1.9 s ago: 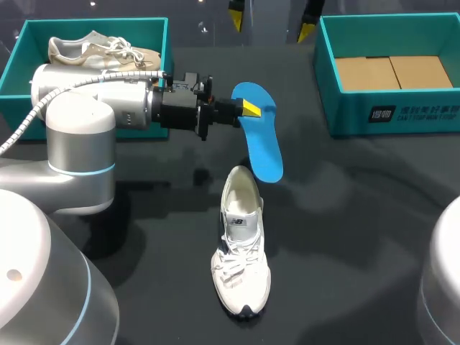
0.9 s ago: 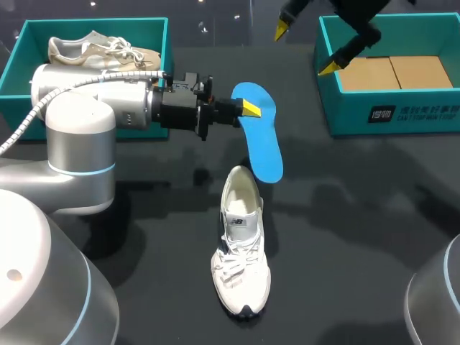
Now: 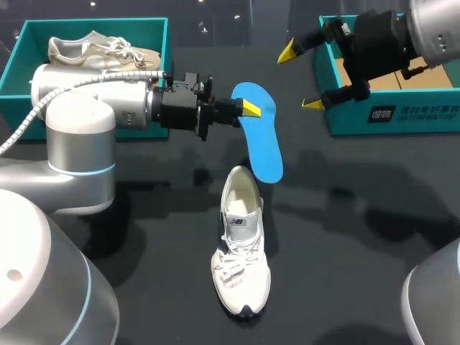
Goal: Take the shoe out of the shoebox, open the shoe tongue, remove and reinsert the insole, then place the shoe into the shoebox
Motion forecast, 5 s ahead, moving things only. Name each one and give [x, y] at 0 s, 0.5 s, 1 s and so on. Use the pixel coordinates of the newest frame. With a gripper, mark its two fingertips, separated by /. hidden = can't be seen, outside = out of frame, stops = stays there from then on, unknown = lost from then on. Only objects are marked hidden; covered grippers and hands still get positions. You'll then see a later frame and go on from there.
blue and black insole: [258, 130] [256, 122] [241, 97] [231, 76] [225, 67] [223, 67] [219, 74] [221, 82] [226, 88] [231, 95] [241, 93]
robot's left gripper: [260, 116]/[260, 114] [257, 109]/[258, 107] [243, 91]/[243, 90] [235, 82]/[235, 82] [228, 81]/[229, 83] [229, 85]/[229, 86] [222, 87]/[222, 90] [225, 95]/[225, 98] [223, 96]/[223, 99] [231, 95]/[231, 98] [247, 91]/[247, 94]
robot's right gripper: [278, 61]/[301, 100] [285, 72]/[299, 110] [289, 77]/[296, 115] [291, 81]/[296, 119] [291, 81]/[295, 118] [291, 81]/[295, 118] [291, 80]/[295, 118] [291, 81]/[296, 118] [291, 80]/[295, 118] [287, 82]/[293, 119] [276, 87]/[282, 115]

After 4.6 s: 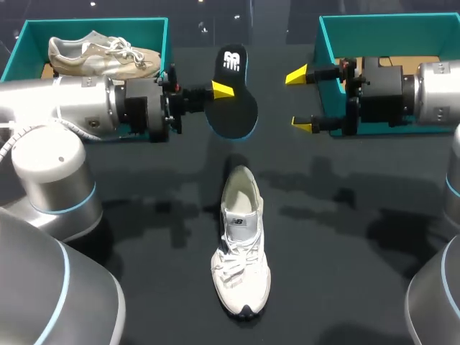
blue and black insole: [231, 96] [244, 92] [253, 90] [256, 90] [257, 91] [260, 90] [267, 86] [274, 81] [283, 88] [287, 98] [285, 100]
robot's left gripper: [233, 95]/[233, 98] [249, 91]/[249, 93] [255, 90]/[255, 92] [257, 90]/[257, 92] [258, 91]/[258, 92] [258, 89]/[257, 94] [233, 79]/[226, 112] [224, 77]/[215, 114] [212, 76]/[199, 117] [209, 113]/[190, 151] [204, 126]/[191, 159]
robot's right gripper: [285, 81]/[291, 118] [274, 90]/[279, 112] [263, 92]/[269, 116] [256, 97]/[259, 114] [250, 99]/[253, 110] [251, 103]/[251, 105] [261, 103]/[261, 104] [263, 102]/[264, 104] [283, 97]/[283, 98] [283, 105]/[284, 106] [280, 110]/[280, 110]

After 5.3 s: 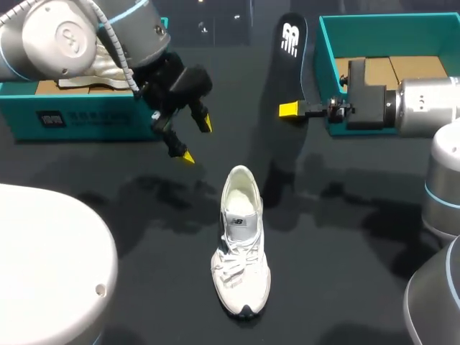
blue and black insole: [283, 101] [260, 111] [251, 119] [249, 124] [244, 126] [242, 127] [240, 129] [239, 131] [238, 134] [239, 141] [239, 147]
robot's left gripper: [206, 133]/[191, 161] [202, 154]/[191, 182] [207, 170]/[195, 200] [209, 174]/[197, 205] [210, 182]/[201, 214] [215, 183]/[209, 216] stops
robot's right gripper: [279, 111]/[279, 111] [255, 126]/[256, 126] [245, 140]/[246, 140] [244, 145]/[244, 145] [240, 146]/[239, 146] [234, 150]/[234, 149] [233, 150]/[233, 150] [232, 153]/[232, 153] [231, 157]/[231, 156] [232, 164]/[232, 163] [232, 170]/[232, 169]

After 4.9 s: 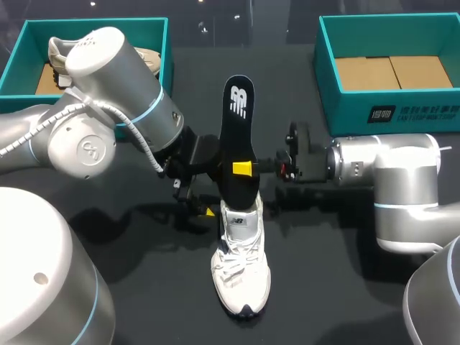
blue and black insole: [239, 145] [239, 155] [239, 165] [239, 176] [239, 183] [239, 185] [239, 181] [239, 180] [239, 180] [239, 185] [240, 204]
robot's right gripper: [232, 169]/[232, 168] [234, 178]/[234, 178] [235, 189]/[235, 188] [233, 200]/[233, 200] [233, 208]/[233, 208] [234, 210]/[234, 209] [233, 208]/[234, 206] [232, 195]/[233, 193] [232, 181]/[232, 180] [232, 187]/[232, 187] [233, 207]/[233, 207]

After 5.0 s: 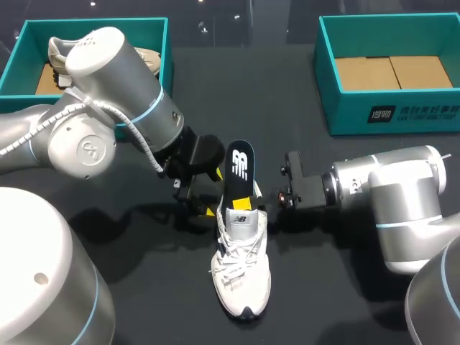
blue and black insole: [240, 204] [241, 203] [241, 207] [240, 216] [240, 223] [240, 230] [240, 236] stops
robot's right gripper: [233, 207]/[233, 207] [230, 200]/[232, 198] [233, 183]/[233, 182] [231, 202]/[231, 202] [226, 202]/[228, 201] [227, 187]/[229, 186] [229, 201]/[229, 201] [225, 202]/[228, 201] [230, 191]/[233, 189] [227, 201]/[228, 202] [225, 201]/[229, 200]

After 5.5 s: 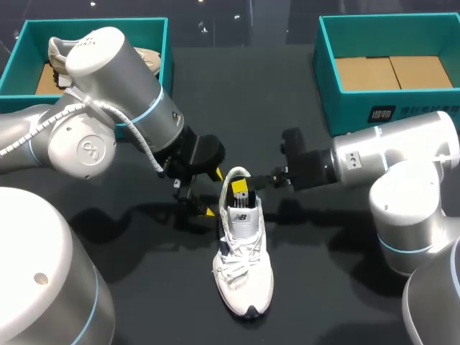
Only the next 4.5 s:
robot's left gripper: [218, 183]/[211, 215] [218, 183]/[211, 215] [218, 183]/[211, 215] [207, 174]/[196, 205] [186, 158]/[169, 188] [163, 137]/[139, 164] [153, 120]/[127, 145] [152, 118]/[124, 142] [131, 102]/[100, 124] [129, 101]/[98, 122]
robot's right gripper: [231, 189]/[238, 188] [233, 202]/[234, 202] [230, 197]/[236, 197] [239, 191]/[253, 191] [262, 183]/[276, 186] [281, 174]/[290, 177] [293, 162]/[293, 162] [274, 159]/[274, 159] [246, 177]/[246, 177] [241, 177]/[241, 177]

